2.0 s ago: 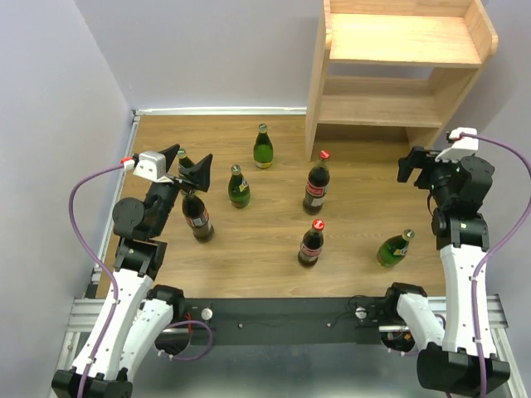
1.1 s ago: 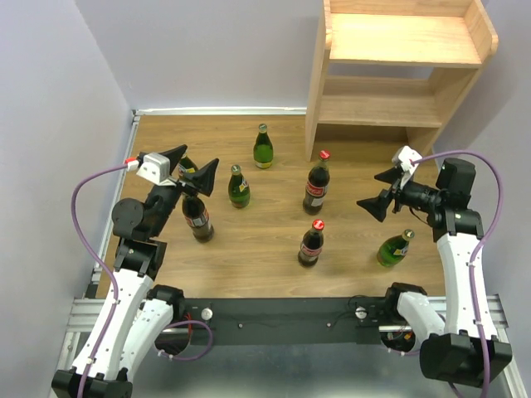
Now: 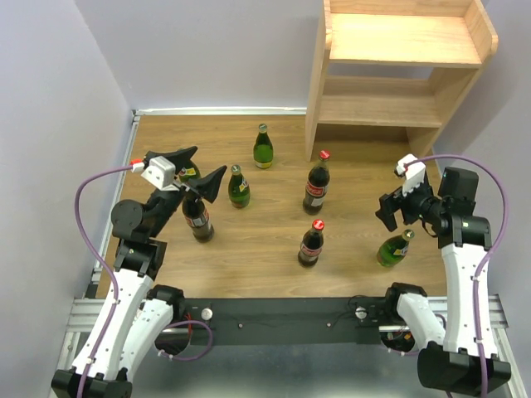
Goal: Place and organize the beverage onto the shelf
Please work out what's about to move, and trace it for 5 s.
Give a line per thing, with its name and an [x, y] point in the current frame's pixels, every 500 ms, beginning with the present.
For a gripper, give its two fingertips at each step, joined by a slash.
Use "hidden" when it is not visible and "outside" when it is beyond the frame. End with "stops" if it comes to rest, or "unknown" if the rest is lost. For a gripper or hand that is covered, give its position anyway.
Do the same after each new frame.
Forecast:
green glass bottle: [394, 250] [394, 250] [394, 250] [394, 250] [394, 250] [397, 216] [395, 192] [395, 180] [395, 171] stops
robot's right gripper: [377, 213]/[402, 195] [389, 229]/[413, 209] [391, 242]/[410, 222] [395, 247]/[410, 231] [399, 242]/[405, 236] [401, 210]/[408, 204] [398, 184]/[405, 179] [397, 167]/[404, 163] [390, 162]/[412, 151] [394, 163]/[421, 153] [398, 186]/[423, 179]

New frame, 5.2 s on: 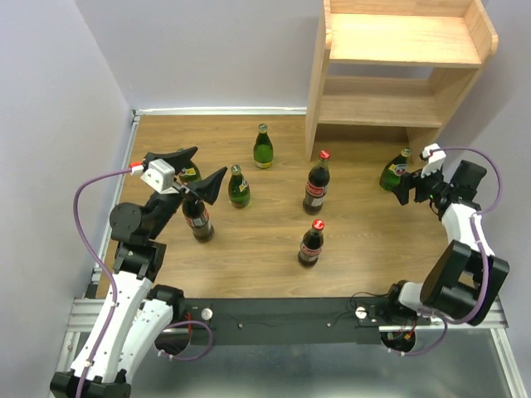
green glass bottle: [395, 171] [395, 171] [395, 171] [395, 171] [396, 171] [402, 165] [422, 139] [437, 111] [434, 106] [432, 99] [433, 97]
robot's right gripper: [392, 188]/[415, 178] [387, 188]/[405, 176] [384, 185]/[402, 173] [380, 179]/[397, 166] [380, 175]/[395, 166] [388, 169]/[405, 160] [407, 141]/[428, 135] [423, 111]/[446, 106] [417, 107]/[439, 104] [417, 102]/[439, 99] [417, 100]/[439, 96]

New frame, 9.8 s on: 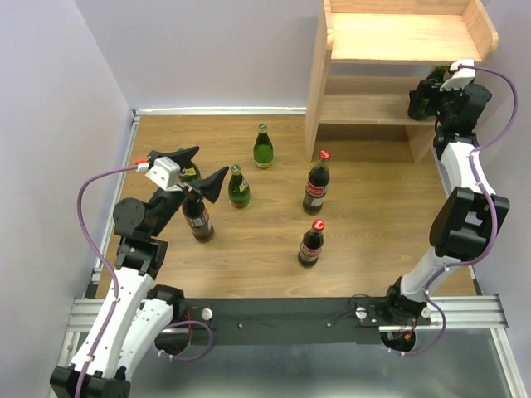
robot's left gripper: [201, 147]/[228, 165] [201, 147]/[228, 165] [200, 147]/[228, 165] [200, 147]/[228, 165] [200, 147]/[228, 165] [200, 147]/[228, 165] [200, 147]/[228, 165] [200, 147]/[227, 165] [214, 132]/[235, 144] [252, 115]/[268, 122] [261, 114]/[274, 120]
robot's right gripper: [411, 92]/[440, 90] [412, 97]/[442, 96] [412, 101]/[442, 100] [416, 101]/[436, 100] [419, 99]/[440, 100] [432, 99]/[445, 99] [427, 99]/[448, 100] [420, 103]/[453, 101] [384, 148]/[410, 138] [373, 165]/[395, 154] [373, 166]/[395, 154]

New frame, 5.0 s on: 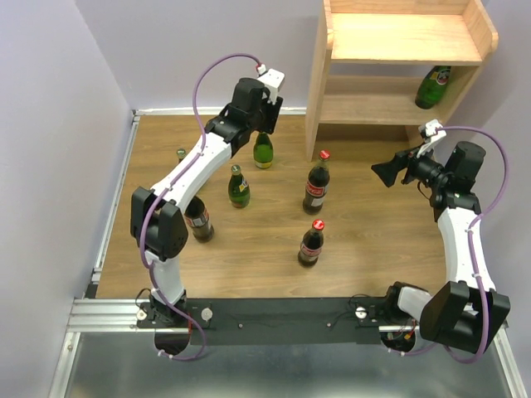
green glass bottle: [263, 149] [263, 149] [264, 147] [265, 144] [263, 131] [263, 121] [265, 121] [269, 121] stops
robot's left gripper: [261, 114]/[274, 120] [259, 122]/[270, 128] [257, 125]/[269, 130] [261, 128]/[268, 131] [258, 108]/[267, 112] [253, 73]/[263, 77] [267, 81]/[277, 85] stops
robot's right gripper: [373, 166]/[395, 154] [372, 167]/[393, 155] [372, 167]/[393, 155] [372, 167]/[393, 155] [371, 169]/[390, 154] [349, 111]/[365, 84] [282, 124]/[295, 99] [268, 130]/[282, 110] [254, 136]/[269, 117] [253, 135]/[270, 115] [257, 134]/[275, 113]

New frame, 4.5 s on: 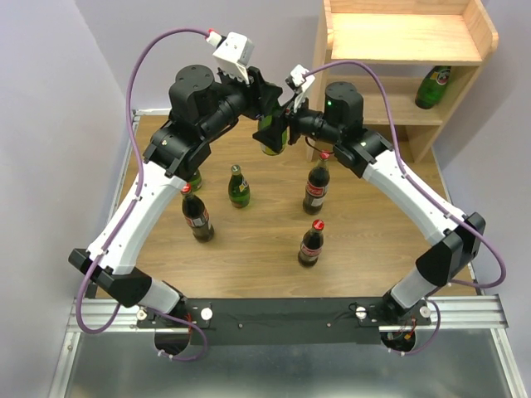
green glass bottle: [271, 124] [270, 124] [270, 124] [270, 124] [271, 128] [294, 114] [364, 93] [388, 111] [393, 109] [397, 104] [401, 98]
robot's left gripper: [272, 84]/[281, 87] [270, 83]/[279, 86] [270, 83]/[279, 86] [270, 82]/[280, 85] [262, 71]/[280, 78] [241, 72]/[266, 84] [213, 115]/[240, 128] [200, 134]/[227, 146] stops
robot's right gripper: [253, 135]/[270, 115] [257, 134]/[275, 113] [254, 137]/[272, 117] [254, 136]/[269, 118] [256, 142]/[270, 125] [275, 128]/[290, 114] [345, 99]/[368, 87] [372, 116]/[397, 110] [381, 111]/[407, 108] [384, 107]/[408, 106] [387, 101]/[411, 101]

